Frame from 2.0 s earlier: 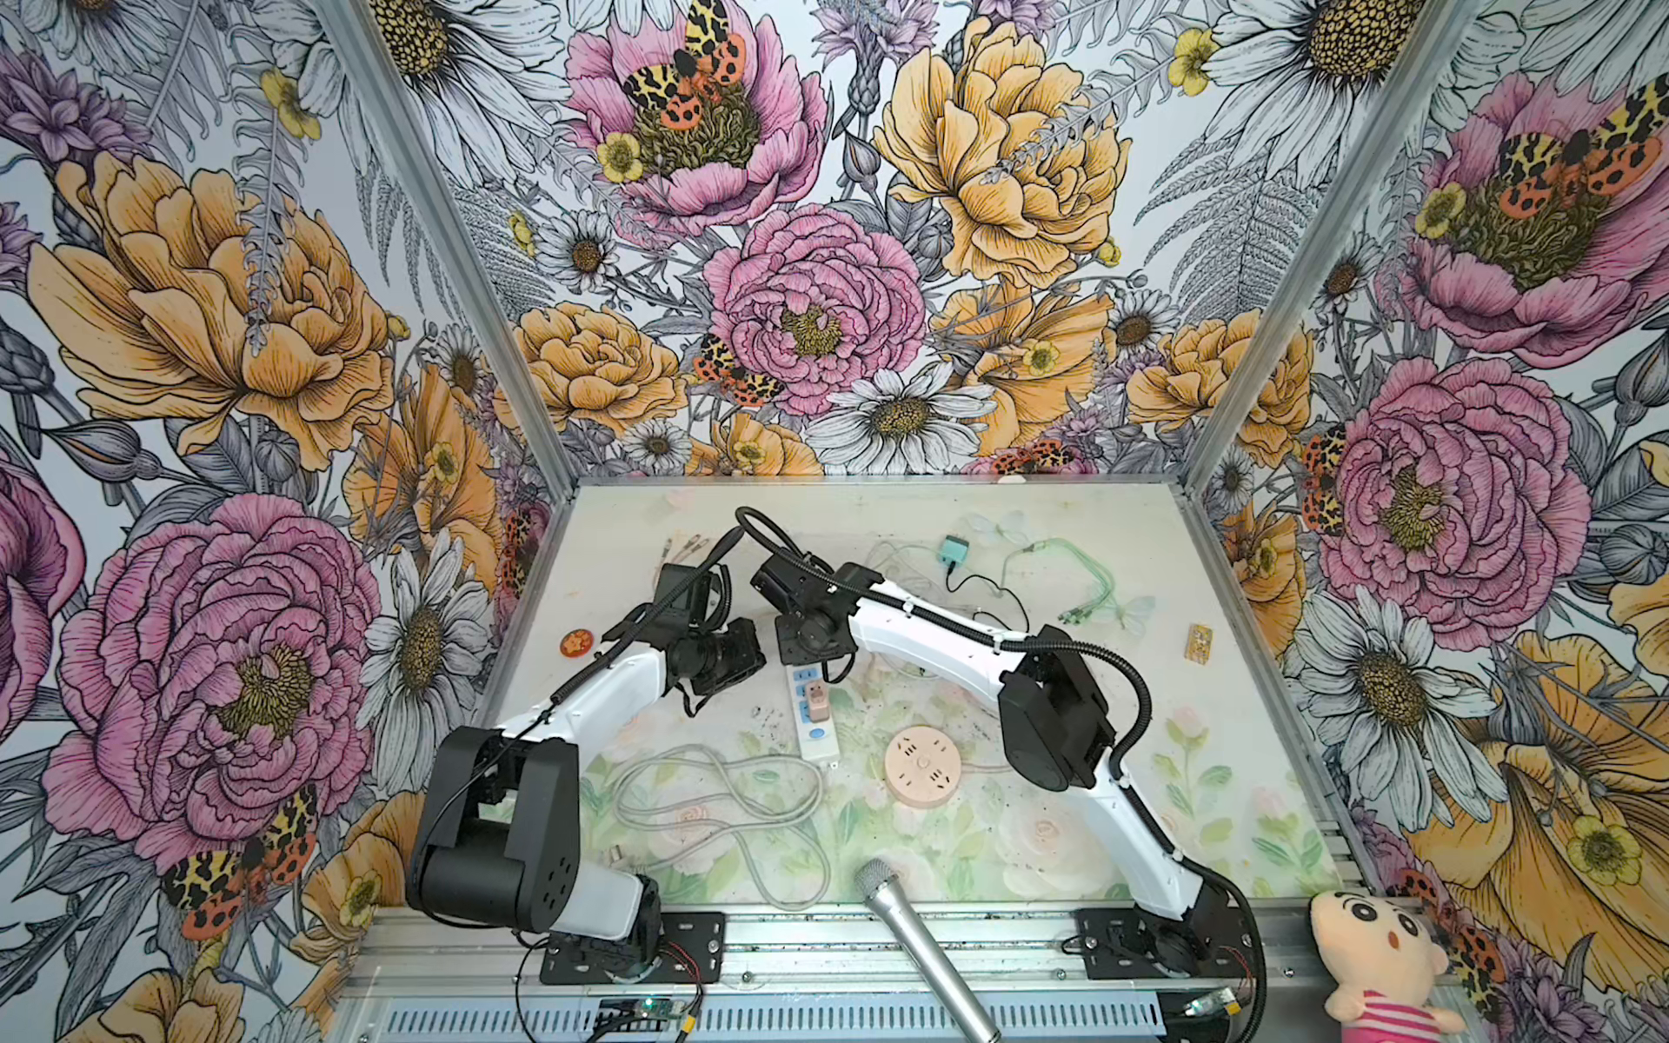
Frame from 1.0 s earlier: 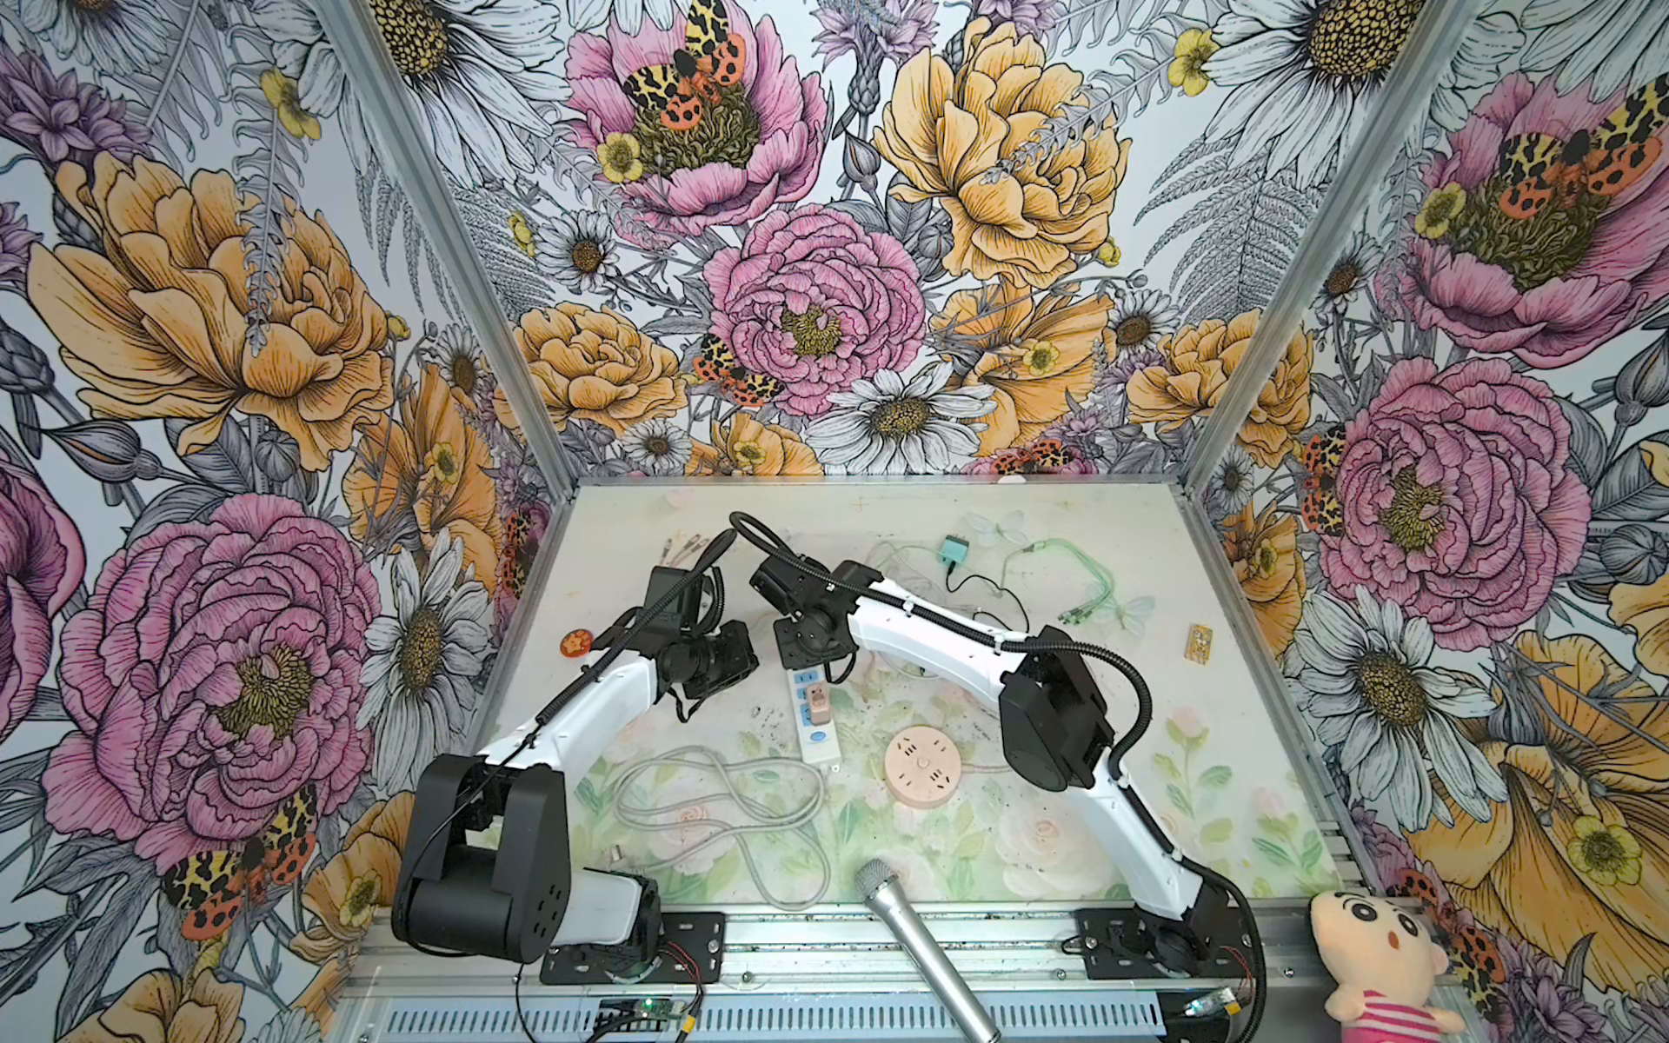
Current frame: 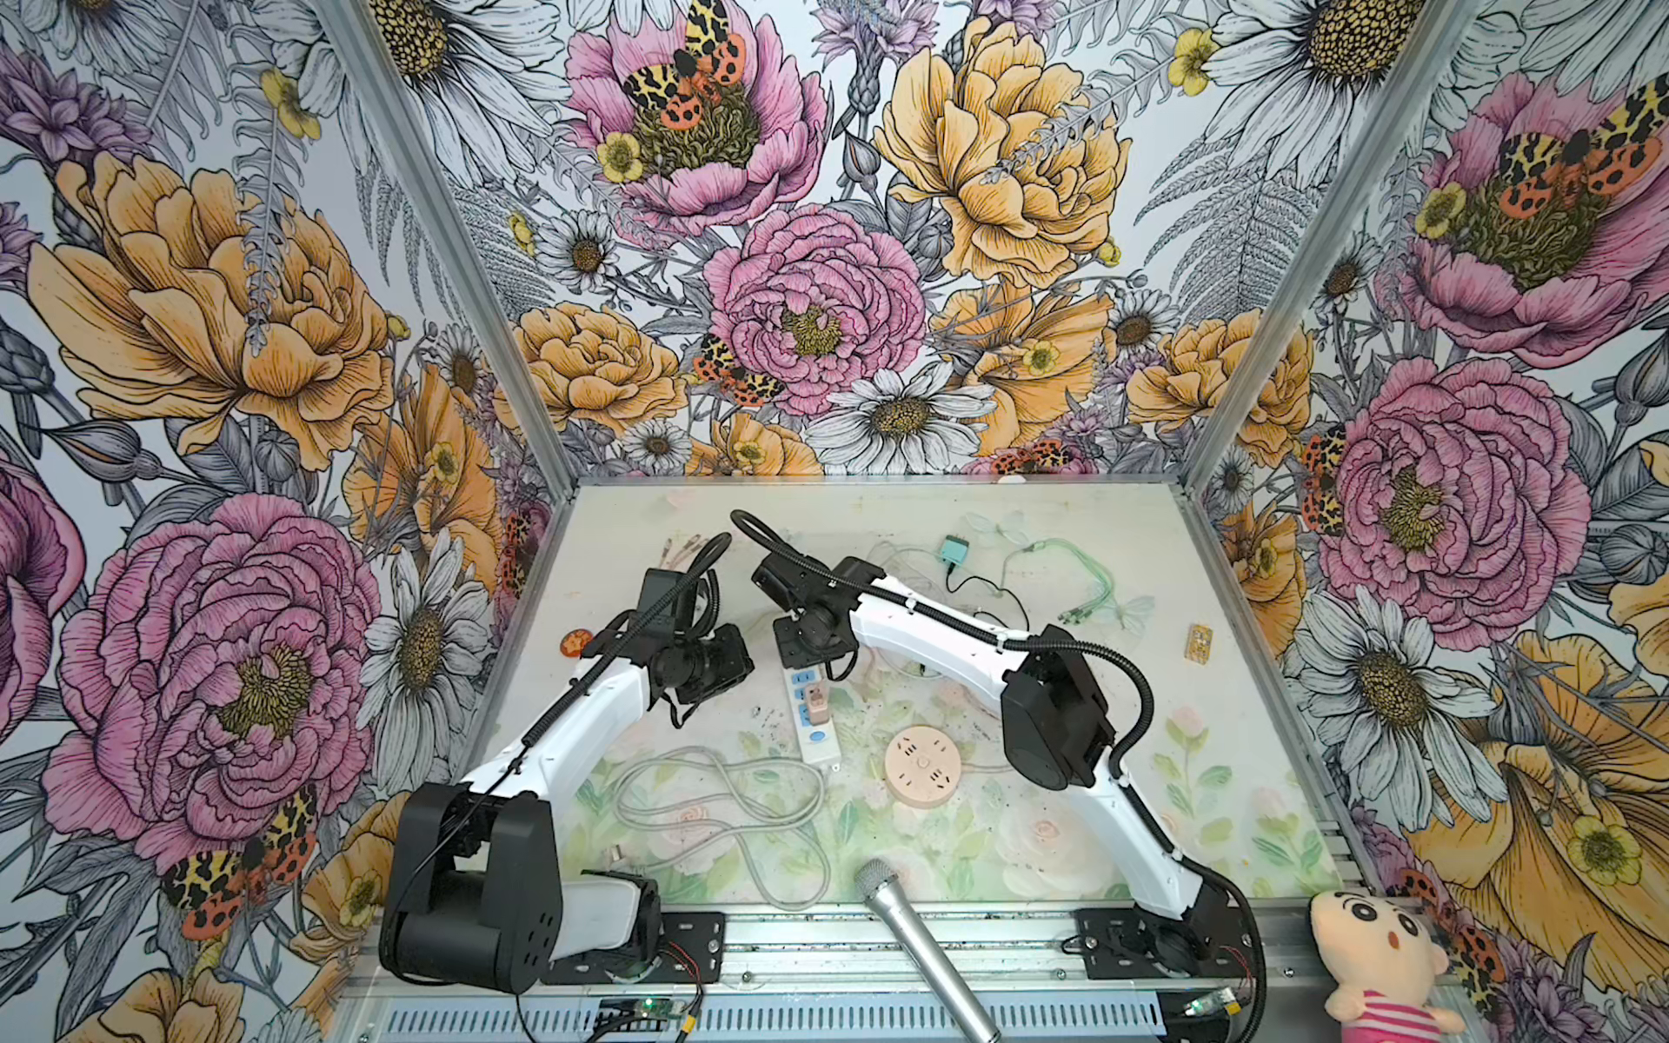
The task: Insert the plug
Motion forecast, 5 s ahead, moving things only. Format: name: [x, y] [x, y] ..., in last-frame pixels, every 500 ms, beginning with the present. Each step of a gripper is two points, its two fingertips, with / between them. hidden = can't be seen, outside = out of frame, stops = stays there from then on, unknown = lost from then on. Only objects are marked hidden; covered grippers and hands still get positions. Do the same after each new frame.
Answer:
left gripper: [751, 660]/[743, 644] [749, 662]/[741, 646] [744, 665]/[736, 650] [755, 658]/[747, 644] [855, 598]/[843, 590] [915, 576]/[900, 571] [938, 580]/[922, 572] [960, 583]/[945, 573] [965, 578]/[949, 567] [963, 572]/[951, 564] [957, 566]/[952, 563]
right gripper: [798, 654]/[824, 649] [798, 656]/[824, 651] [803, 652]/[826, 647] [833, 641]/[852, 635] [994, 602]/[1003, 589] [1129, 597]/[1134, 581] [1128, 598]/[1133, 583] [1127, 599]/[1132, 584] stops

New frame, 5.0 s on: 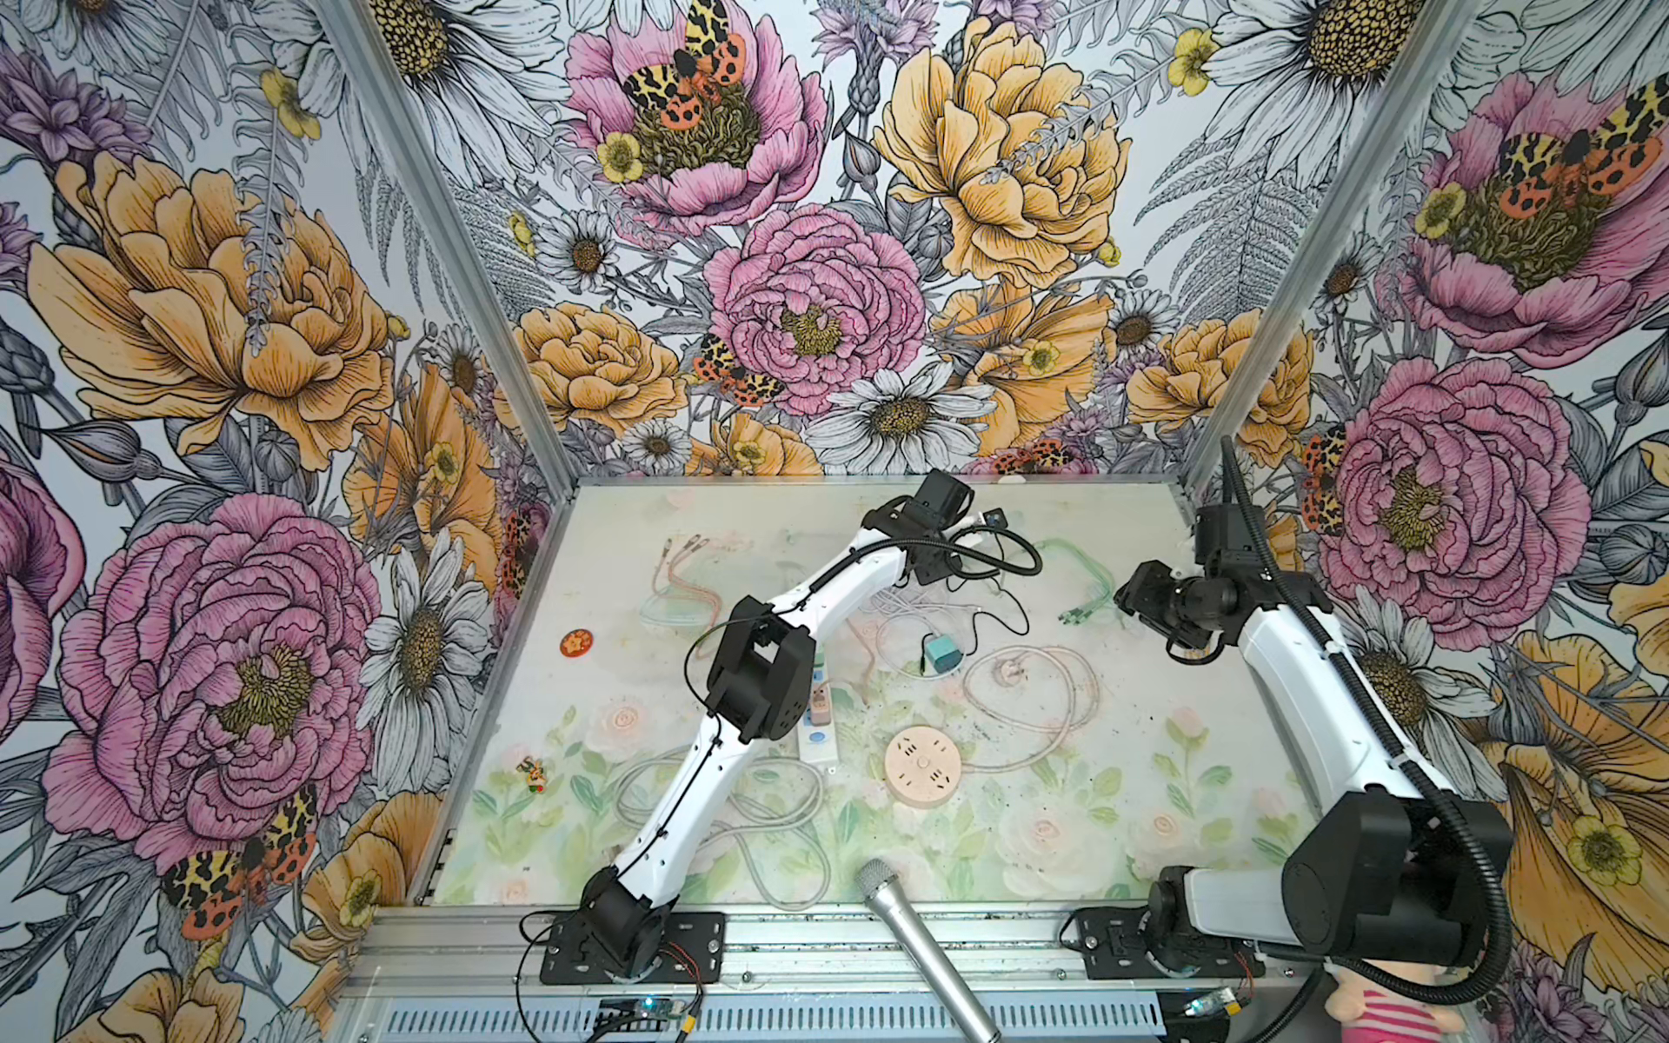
green multi-head cable: [1059, 576] [1059, 576] [989, 548] [866, 528] [749, 541] [750, 547] [756, 551] [768, 552] stops
left gripper: [957, 566]/[952, 563] [955, 558]/[949, 555] [924, 480]/[919, 477] [810, 461]/[805, 460] [729, 468]/[724, 468] [736, 474]/[731, 474] [746, 489]/[740, 489] [760, 517]/[750, 517] [776, 546]/[763, 545] [797, 574]/[782, 572] [817, 603]/[802, 599]
right gripper: [1116, 605]/[1121, 589] [1114, 608]/[1119, 592] [1111, 610]/[1117, 594] [1100, 612]/[1106, 596] [1083, 607]/[1088, 592] [1073, 606]/[1078, 590] [1066, 606]/[1071, 590] [1065, 608]/[1070, 593] [1061, 612]/[1067, 597] [1048, 620]/[1057, 608] [1035, 629]/[1047, 619]

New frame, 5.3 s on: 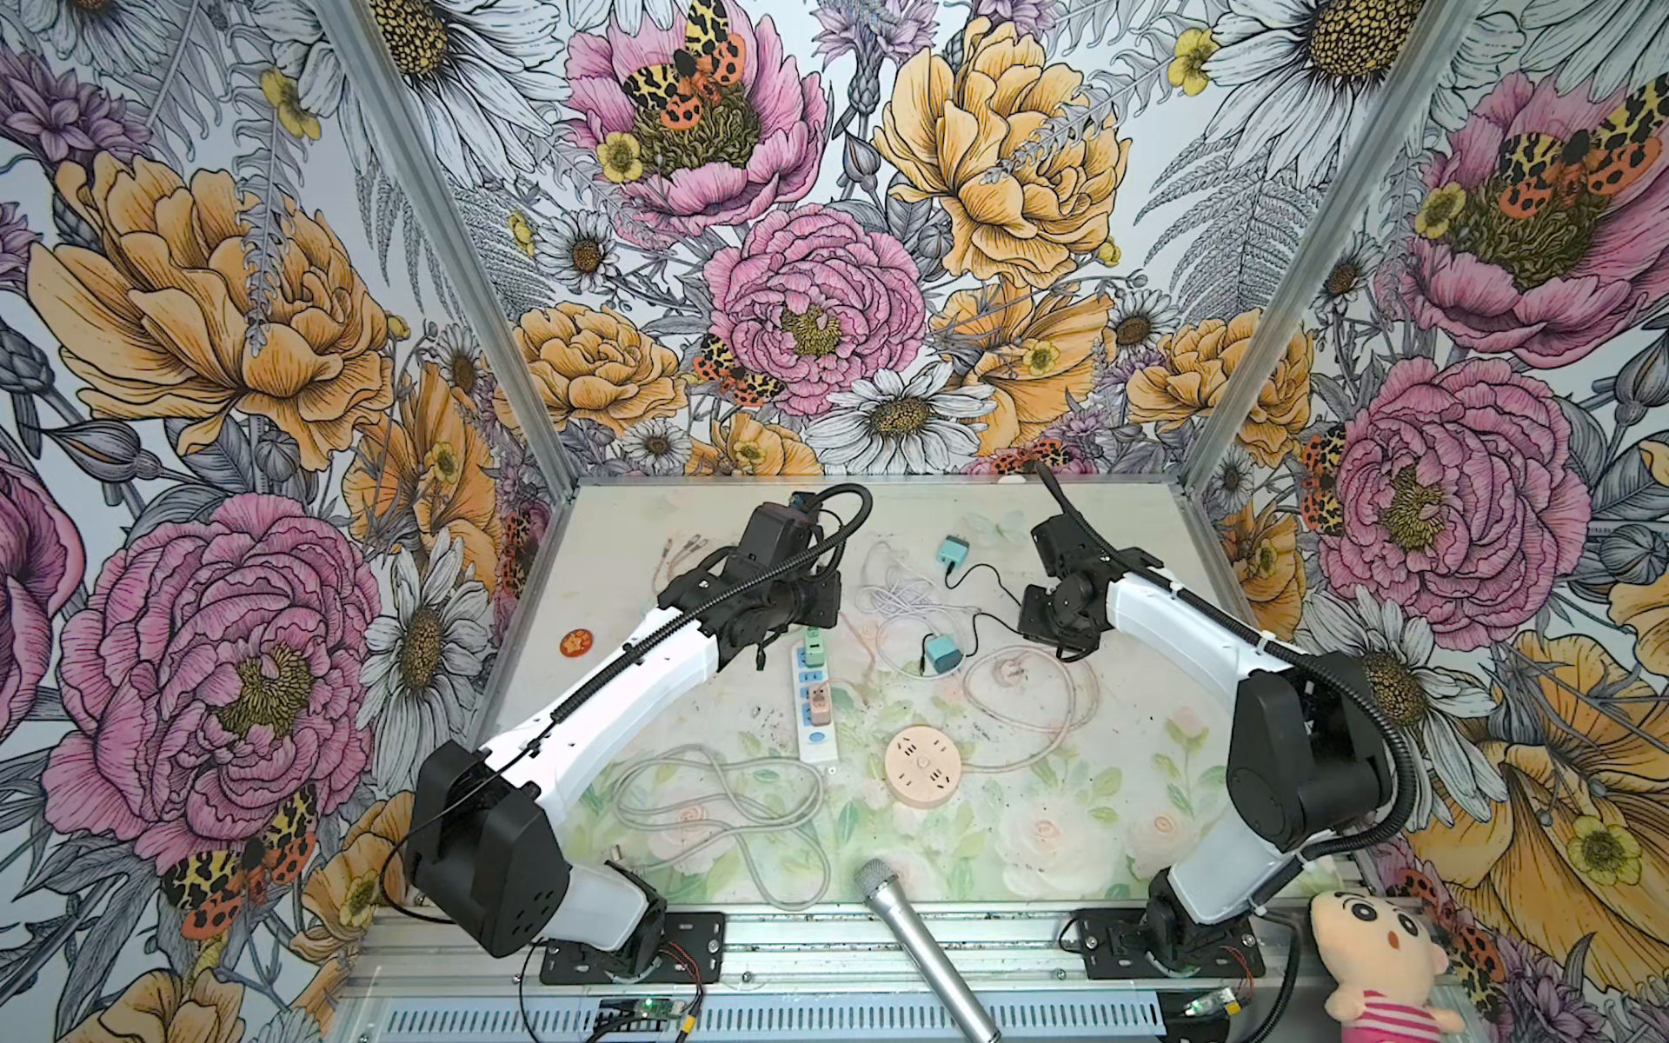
round pink power strip: [921, 764] [921, 764] [948, 752] [971, 742] stops
left gripper: [829, 621]/[814, 615] [870, 651]/[857, 644] [881, 660]/[868, 652] [900, 658]/[885, 650] [934, 644]/[915, 636] [949, 641]/[931, 634] [947, 634]/[939, 631] [951, 614]/[944, 611] [955, 595]/[949, 592] [907, 568]/[902, 565] [903, 580]/[898, 577]
right gripper: [1027, 634]/[1040, 626] [1044, 669]/[1053, 663] [1084, 680]/[1090, 674] [1111, 689]/[1118, 682] [1114, 652]/[1127, 641] [1082, 628]/[1095, 618] [1077, 626]/[1090, 615] [1065, 626]/[1078, 615] [1053, 626]/[1067, 615] [997, 638]/[1010, 628] [987, 632]/[995, 625]

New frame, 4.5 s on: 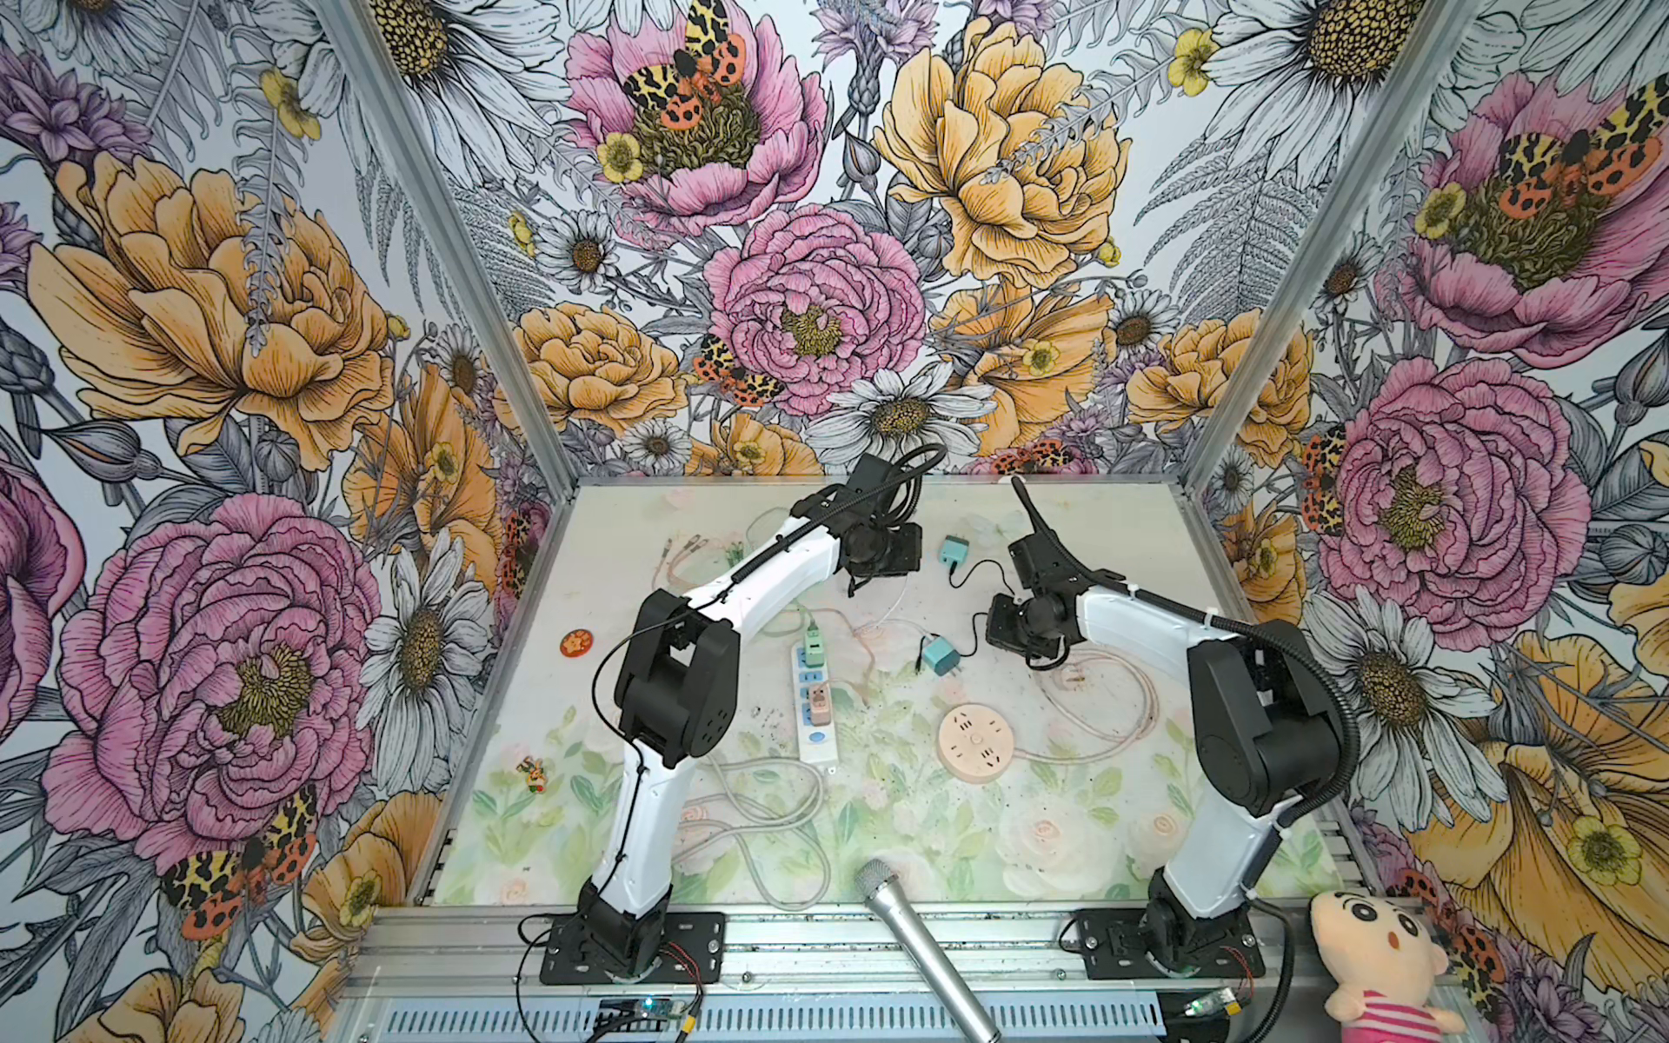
teal charger plug: [941, 654] [941, 654] [945, 656] [978, 653] [1014, 650] stops
thin black cable: [988, 608] [988, 608] [995, 605] [1016, 597] [1033, 592] stops
left gripper: [905, 568]/[900, 566] [903, 581]/[898, 578] [904, 588]/[896, 585] [912, 597]/[899, 594] [928, 612]/[912, 610] [965, 631]/[949, 628] [1012, 648]/[996, 646] [1025, 657]/[1009, 654] [1021, 657]/[1008, 654] [1007, 660]/[994, 657] [1000, 662]/[990, 657]
right gripper: [994, 639]/[1007, 628] [987, 632]/[994, 625] [1001, 623]/[1007, 618] [1042, 611]/[1047, 605] [1067, 601]/[1072, 596] [1066, 601]/[1071, 596] [1063, 608]/[1070, 601] [1064, 626]/[1077, 618] [1052, 631]/[1062, 620] [1027, 641]/[1033, 626] [1015, 655]/[1018, 634]

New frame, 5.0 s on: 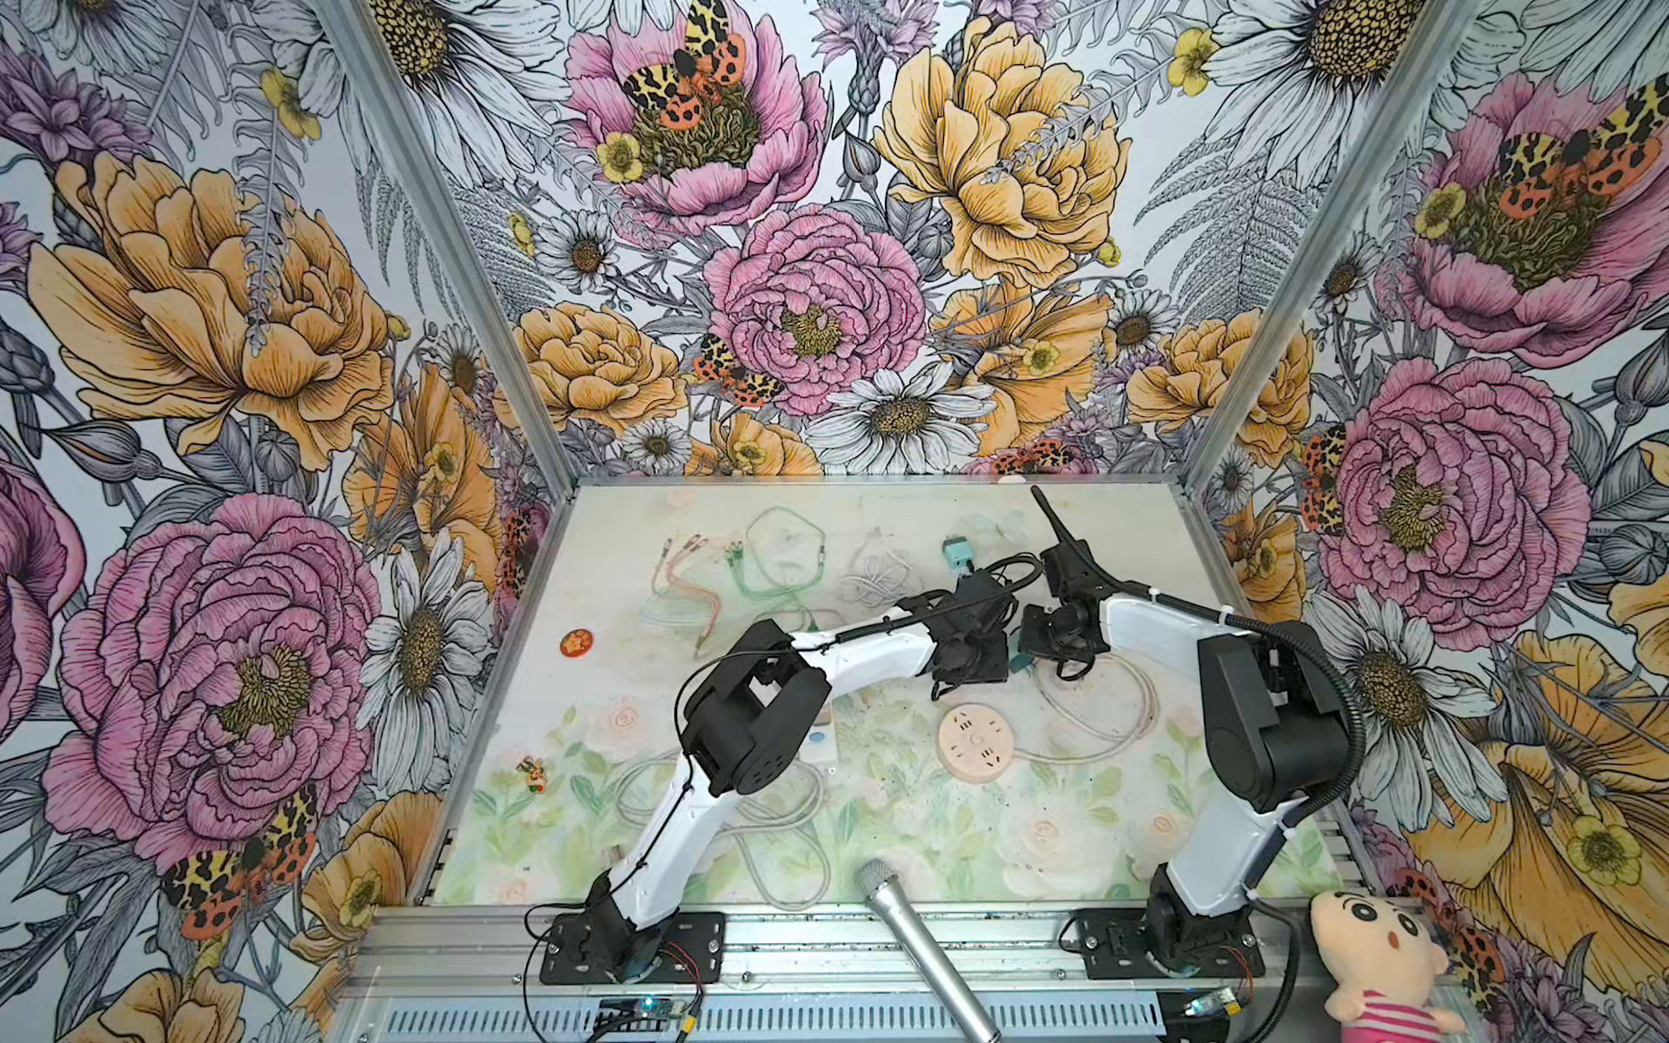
teal charger plug: [1014, 652] [991, 652] hidden hidden hidden hidden hidden hidden hidden [976, 641] [971, 644]
left gripper: [1001, 662]/[991, 657] [978, 662]/[970, 657] [976, 667]/[968, 662] [1020, 644]/[1012, 636] [1035, 636]/[1027, 628] [1048, 631]/[1043, 623] [1048, 631]/[1043, 623] [955, 644]/[947, 639] [964, 652]/[958, 645] stops
right gripper: [1017, 654]/[1020, 634] [991, 657]/[994, 639] [998, 660]/[1001, 641] [1038, 636]/[1040, 618] [1040, 634]/[1043, 615] [1040, 634]/[1043, 615] [1038, 634]/[1040, 615] [1007, 634]/[1009, 621] [994, 637]/[993, 622] [979, 642]/[976, 628] [973, 648]/[971, 635]

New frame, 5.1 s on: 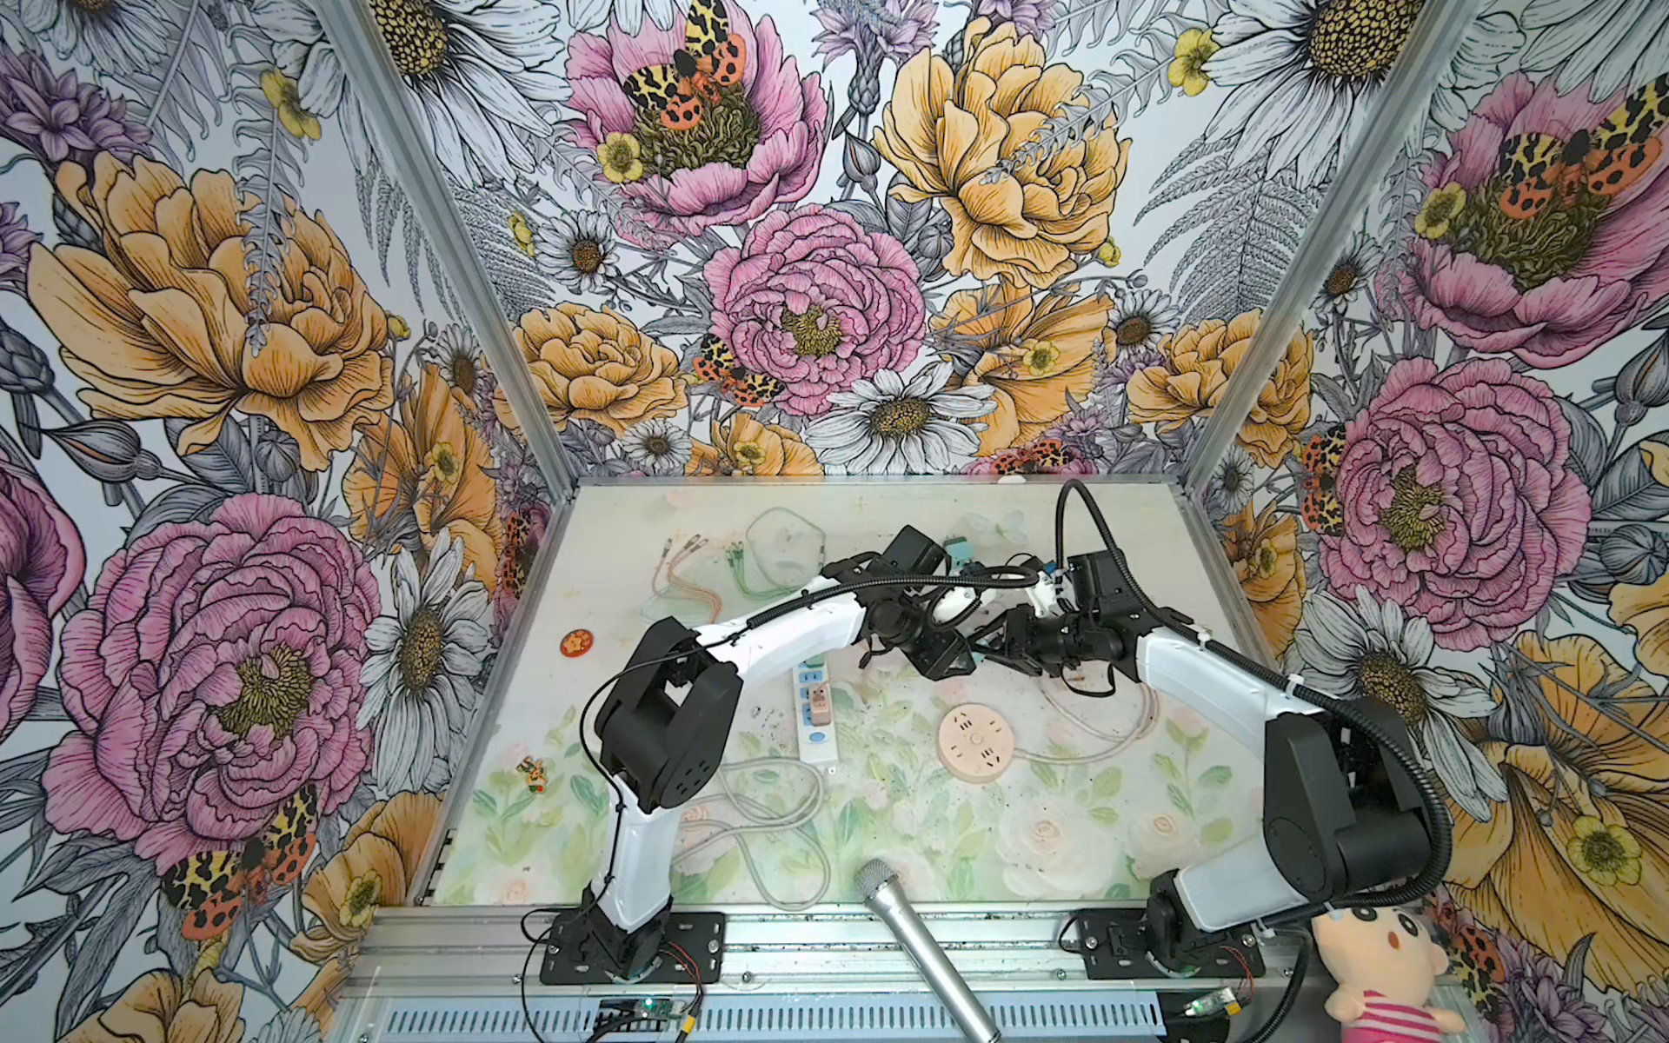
left gripper: [970, 662]/[962, 654] [968, 665]/[960, 654] [934, 631]/[923, 621] [884, 647]/[876, 636] [879, 652]/[872, 641] [879, 662]/[874, 648] [879, 661]/[874, 645] [875, 651]/[870, 634] [857, 612]/[853, 602] [845, 600]/[843, 592] [846, 600]/[844, 592]
right gripper: [973, 649]/[970, 636] [968, 649]/[965, 636] [970, 654]/[968, 639] [970, 668]/[968, 647] [927, 680]/[928, 661] [887, 709]/[890, 691] [864, 721]/[866, 702] [845, 729]/[848, 711] stops

